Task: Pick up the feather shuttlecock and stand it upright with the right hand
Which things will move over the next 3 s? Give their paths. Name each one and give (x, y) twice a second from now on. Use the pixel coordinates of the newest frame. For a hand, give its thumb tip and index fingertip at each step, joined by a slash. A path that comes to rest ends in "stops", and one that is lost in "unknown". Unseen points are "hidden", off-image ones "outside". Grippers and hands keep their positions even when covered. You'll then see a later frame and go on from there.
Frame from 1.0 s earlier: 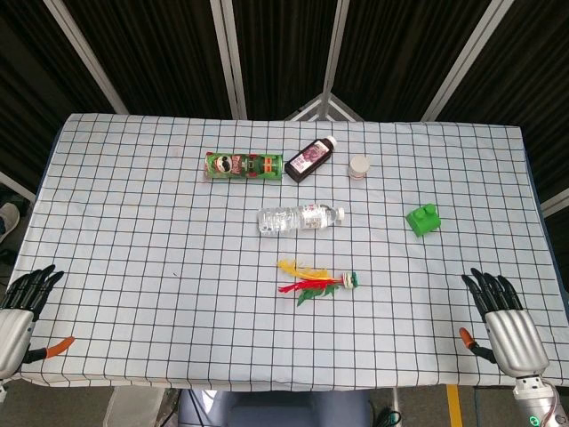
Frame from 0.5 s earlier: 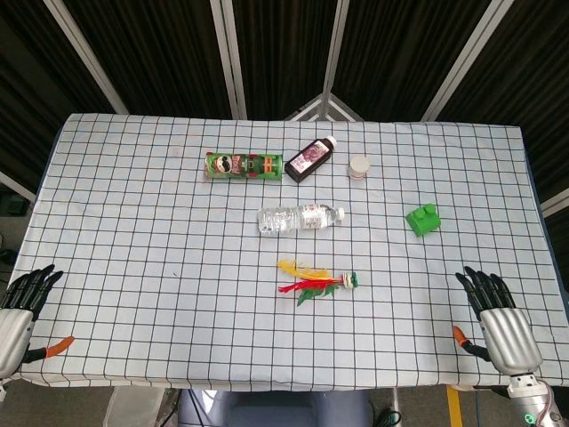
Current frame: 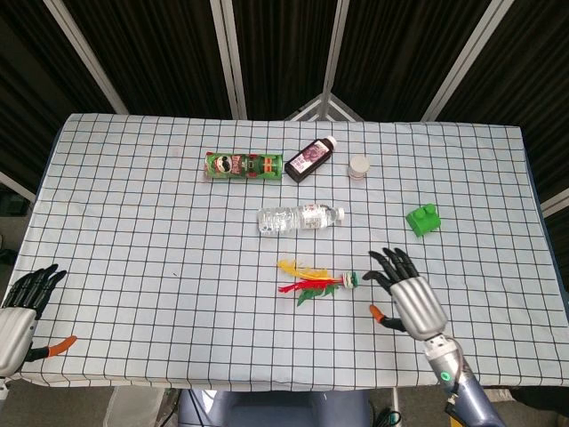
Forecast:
colorful feather shuttlecock: (318, 281) (318, 281) (318, 281) (318, 281) (317, 281) (330, 267) (360, 257)
right robot hand: (371, 306)/(363, 278) (316, 309)/(308, 286) (291, 305)/(286, 291) (287, 298)/(286, 289) (288, 290)/(288, 285) (323, 265)/(323, 261) (374, 254)/(376, 225)

